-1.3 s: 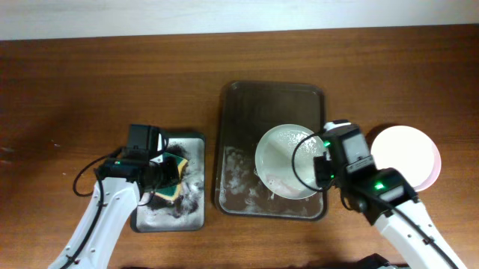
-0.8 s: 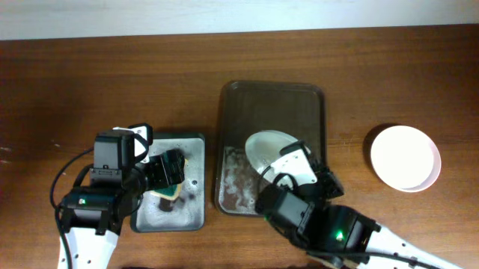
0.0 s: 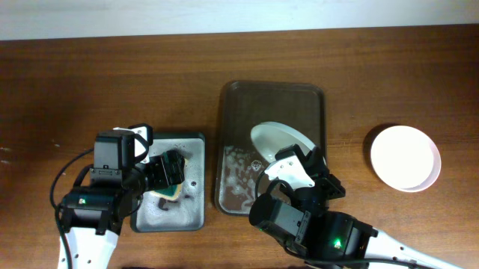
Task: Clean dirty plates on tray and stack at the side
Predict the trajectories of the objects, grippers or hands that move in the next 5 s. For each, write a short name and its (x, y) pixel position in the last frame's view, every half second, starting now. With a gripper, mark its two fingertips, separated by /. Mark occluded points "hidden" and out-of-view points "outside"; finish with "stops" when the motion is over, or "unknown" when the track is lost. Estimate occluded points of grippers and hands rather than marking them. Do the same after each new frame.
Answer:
pale white plate: (286, 148) (284, 143) (317, 145) (377, 154) (405, 158) stops
robot's left gripper: (145, 167)/(183, 159) (145, 167)/(183, 160) (145, 167)/(183, 159) (145, 167)/(183, 160) (145, 167)/(183, 160) (145, 167)/(183, 160) (145, 167)/(183, 159) (145, 167)/(183, 159) (143, 166)/(181, 159) (126, 167)/(165, 167) (130, 172)/(167, 169)
robot's right gripper: (318, 150)/(318, 150) (312, 144)/(312, 144) (316, 153)/(316, 153) (435, 161)/(435, 161) (410, 130)/(424, 150) (340, 167)/(378, 156) (318, 191)/(356, 169) (311, 177)/(347, 157) stops

